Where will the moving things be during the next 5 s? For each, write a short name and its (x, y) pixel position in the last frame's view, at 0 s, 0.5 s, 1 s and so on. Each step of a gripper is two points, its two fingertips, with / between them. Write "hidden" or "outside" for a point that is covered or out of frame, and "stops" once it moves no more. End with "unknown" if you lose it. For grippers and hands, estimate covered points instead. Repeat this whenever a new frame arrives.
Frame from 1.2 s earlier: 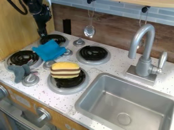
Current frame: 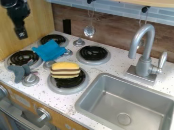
grey plush elephant toy: (21, 72) (21, 72) (21, 72) (21, 72) (22, 72) (23, 69) (25, 57) (38, 53) (61, 53) (70, 55) (71, 56)
black robot gripper: (24, 39)/(19, 34) (18, 51)/(13, 45) (17, 62)/(10, 55) (16, 73)/(8, 65) (18, 76)/(12, 69) (19, 75)/(15, 70) (18, 63)/(15, 59) (30, 59)/(27, 55) (54, 59)/(52, 56) (64, 61)/(62, 57) (64, 63)/(64, 55)

